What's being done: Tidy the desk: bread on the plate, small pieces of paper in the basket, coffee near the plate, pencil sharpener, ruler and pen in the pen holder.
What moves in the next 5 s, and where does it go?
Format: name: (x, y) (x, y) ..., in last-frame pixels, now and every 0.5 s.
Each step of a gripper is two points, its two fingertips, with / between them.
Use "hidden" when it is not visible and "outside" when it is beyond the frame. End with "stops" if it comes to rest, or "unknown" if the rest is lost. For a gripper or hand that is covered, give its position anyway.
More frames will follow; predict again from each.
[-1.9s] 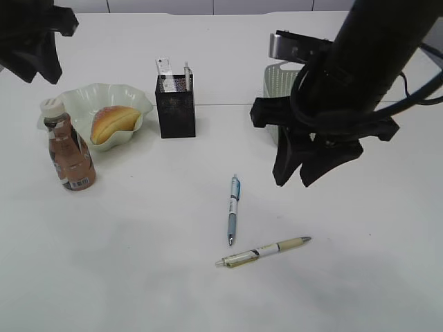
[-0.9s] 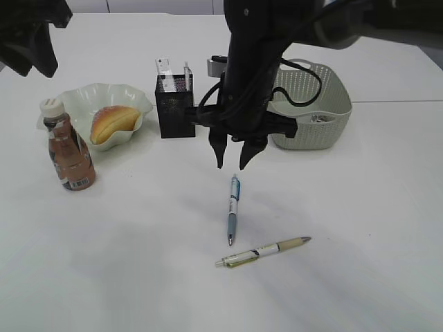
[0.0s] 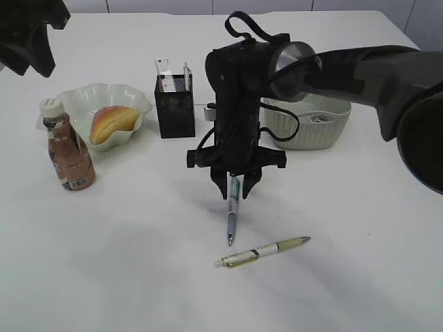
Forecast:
blue and white pen: (233, 210) (234, 211) (236, 212) (237, 213) (233, 198) (226, 173) (221, 141) (219, 85) (198, 56) (178, 28) (208, 29)
robot's left gripper: (29, 69)/(49, 71) (28, 69)/(48, 70) (27, 69)/(48, 70) (27, 69)/(48, 70) (27, 69)/(48, 70) (27, 69)/(47, 70) (25, 68)/(45, 70) (21, 67)/(41, 69) (24, 67)/(44, 70) (32, 55)/(51, 60) (38, 46)/(56, 50)
robot's right gripper: (225, 197)/(241, 196) (229, 218)/(245, 218) (229, 219)/(245, 218) (235, 218)/(239, 218) (230, 222)/(234, 221) (225, 191)/(229, 190) (217, 151)/(221, 150) (216, 99)/(220, 98) (180, 23)/(184, 21) (173, 20)/(177, 19) (202, 28)/(205, 27)

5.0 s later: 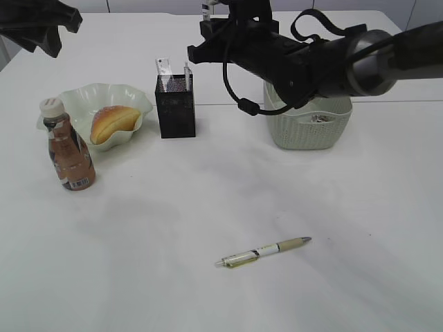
blue and white pen: (208, 29) (192, 40) (186, 45) (182, 50) (181, 53) (181, 53) (181, 53) (175, 78) (170, 98) stops
robot's left gripper: (38, 46)/(56, 50) (38, 42)/(56, 46) (45, 50)/(62, 55) (47, 49)/(64, 54) (48, 47)/(66, 52) (48, 47)/(66, 52) (49, 47)/(67, 52) (49, 48)/(66, 52) (49, 48)/(66, 52) (46, 51)/(63, 56) (44, 68)/(62, 72)
robot's right gripper: (202, 28)/(205, 27) (188, 41)/(191, 40) (182, 44)/(185, 43) (178, 45)/(180, 45) (177, 50)/(180, 49) (177, 49)/(179, 49) (176, 49)/(180, 49) (171, 50)/(184, 47) (175, 51)/(188, 48) (193, 26)/(208, 25) (231, 70)/(248, 69)

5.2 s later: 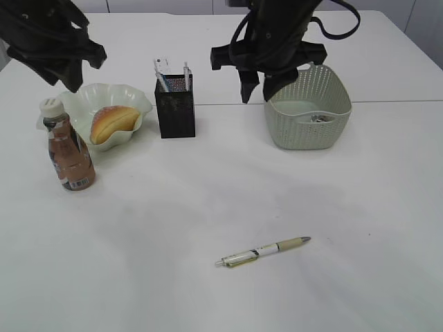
robot's left gripper: (60, 80)/(78, 86) (88, 99)/(105, 107) (136, 130)/(150, 138) (195, 195)/(206, 207) (199, 200)/(213, 211) (141, 149)/(156, 155) (66, 83)/(83, 86) (13, 46)/(32, 49) (4, 44)/(23, 49) stops
robot's right gripper: (243, 99)/(261, 97) (236, 95)/(253, 94) (297, 65)/(314, 65) (369, 101)/(386, 100) (335, 119)/(349, 115) (308, 141)/(322, 126) (302, 178)/(309, 143) (272, 226)/(265, 192) (263, 244)/(247, 211) (272, 259)/(254, 229) (273, 260)/(259, 229)

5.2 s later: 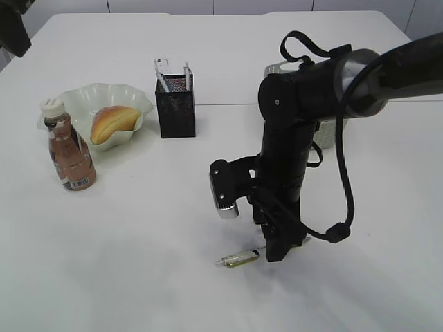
beige and white pen: (264, 252) (264, 252) (264, 252) (264, 252) (264, 252) (264, 252) (264, 252) (264, 252) (264, 252) (264, 249) (261, 242)
robot's right gripper: (273, 259)/(260, 228) (268, 256)/(256, 225) (268, 258)/(256, 227) (269, 263)/(256, 231) (272, 267)/(259, 235) (276, 272)/(262, 240) (271, 280)/(258, 247) (267, 276)/(255, 244) (265, 266)/(259, 249) (265, 263)/(260, 251) (258, 249)/(258, 246)

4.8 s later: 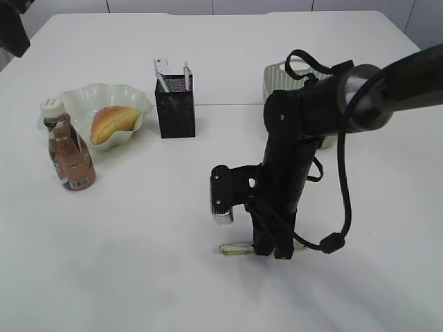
beige and white pen: (264, 248) (255, 233) (248, 218) (240, 156) (228, 93) (210, 67) (191, 50) (175, 35) (174, 35) (170, 37) (168, 37)
robot's left gripper: (2, 44)/(21, 49) (2, 44)/(21, 49) (3, 45)/(22, 49) (3, 45)/(22, 49) (3, 45)/(23, 49) (8, 40)/(27, 43) (28, 61)/(46, 65) (34, 57)/(52, 61) (35, 57)/(52, 61) (37, 54)/(54, 58) (40, 48)/(58, 53)
robot's right gripper: (262, 256)/(261, 252) (250, 235)/(252, 232) (238, 222)/(242, 221) (229, 141)/(232, 140) (223, 95)/(226, 94) (199, 58)/(203, 57) (182, 44)/(185, 43) (171, 33)/(175, 32) (170, 35)/(174, 34) (165, 36)/(168, 35) (163, 40)/(167, 39)

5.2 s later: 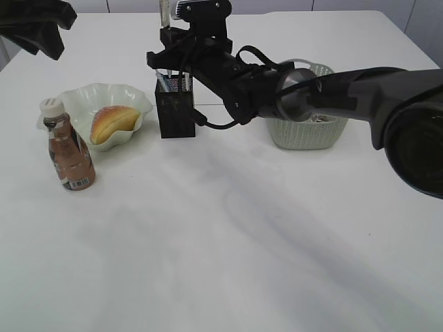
beige and white pen: (167, 37) (177, 38) (182, 38) (182, 39) (181, 41) (182, 51) (182, 53) (182, 81) (181, 102) stops
robot's left gripper: (40, 48)/(58, 52) (44, 47)/(61, 51) (49, 45)/(66, 48) (54, 50)/(71, 54) (58, 55)/(75, 58) (59, 54)/(75, 57) (59, 53)/(76, 56) (59, 53)/(76, 56) (60, 53)/(77, 56) (59, 54)/(76, 57) (56, 68)/(73, 71)
robot's right gripper: (164, 36)/(168, 35) (175, 35)/(178, 35) (180, 33)/(183, 32) (177, 37)/(180, 36) (178, 37)/(181, 36) (178, 46)/(181, 46) (178, 46)/(181, 45) (172, 52)/(183, 47) (172, 52)/(185, 48) (200, 50)/(213, 46) (239, 80)/(253, 77)

